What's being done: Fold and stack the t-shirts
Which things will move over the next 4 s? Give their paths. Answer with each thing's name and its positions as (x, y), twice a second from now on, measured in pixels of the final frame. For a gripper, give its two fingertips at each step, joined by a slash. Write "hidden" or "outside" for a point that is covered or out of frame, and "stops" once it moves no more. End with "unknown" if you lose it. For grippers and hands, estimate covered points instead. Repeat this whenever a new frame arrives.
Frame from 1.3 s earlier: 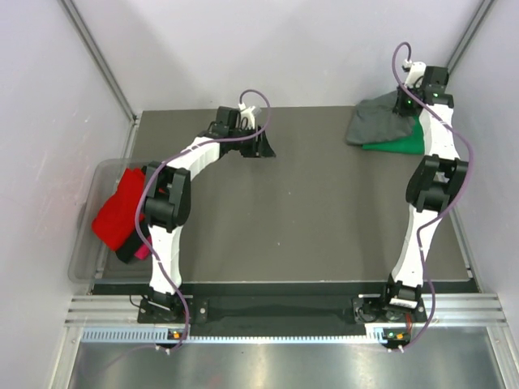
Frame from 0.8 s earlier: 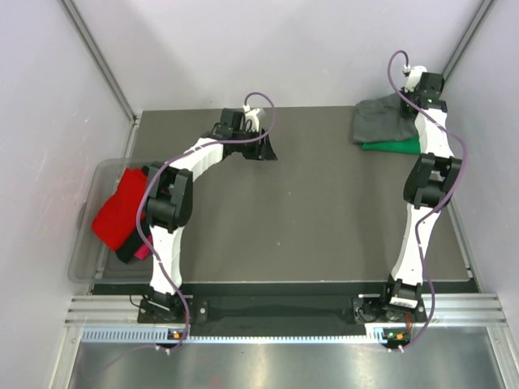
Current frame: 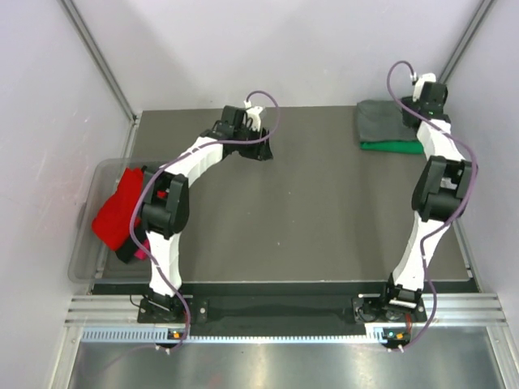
robot's left gripper: (262, 155)/(273, 158) (244, 153)/(258, 161) (236, 171)/(249, 180) (233, 181)/(245, 189) (232, 182)/(244, 189) (229, 181)/(241, 187) (221, 176)/(235, 183) (212, 163)/(232, 171) (193, 169)/(216, 178)
robot's right gripper: (412, 121)/(432, 118) (416, 96)/(443, 89) (384, 116)/(397, 116) (386, 108)/(397, 110) (397, 108)/(411, 109) (405, 111)/(421, 112) (404, 119)/(422, 119) (334, 145)/(358, 133) (333, 185)/(356, 175)

